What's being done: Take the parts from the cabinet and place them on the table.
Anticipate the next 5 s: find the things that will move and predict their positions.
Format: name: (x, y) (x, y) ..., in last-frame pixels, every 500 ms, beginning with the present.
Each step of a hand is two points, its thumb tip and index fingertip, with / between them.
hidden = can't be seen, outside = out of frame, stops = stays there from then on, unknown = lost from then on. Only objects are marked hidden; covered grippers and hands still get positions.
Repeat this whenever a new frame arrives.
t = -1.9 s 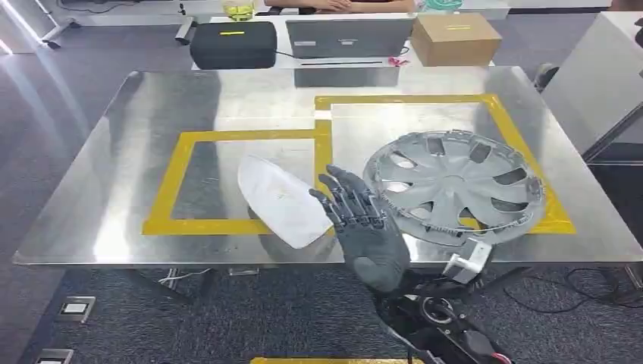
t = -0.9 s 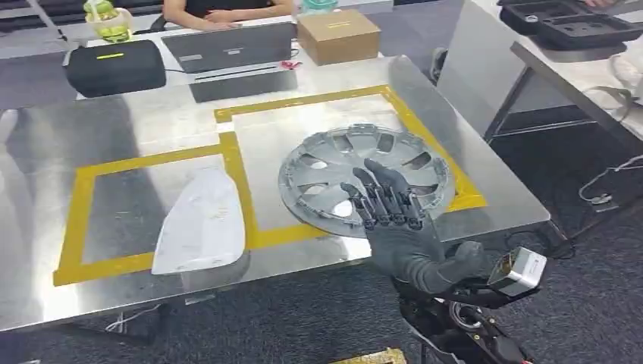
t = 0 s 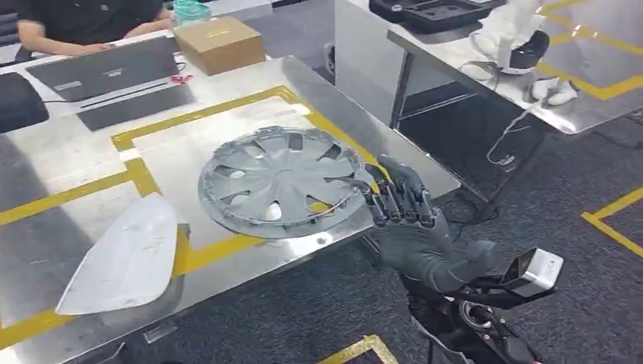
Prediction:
white side-mirror cover: (125, 258) (113, 276) (71, 302) (30, 328) hidden hidden hidden hidden hidden hidden hidden

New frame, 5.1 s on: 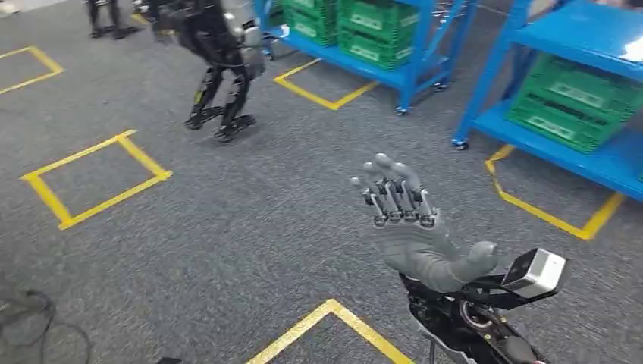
right robot hand: (490, 245)/(379, 157) (465, 225)/(409, 166) (517, 281)/(498, 257) (524, 308)/(507, 294) outside outside outside outside outside outside outside

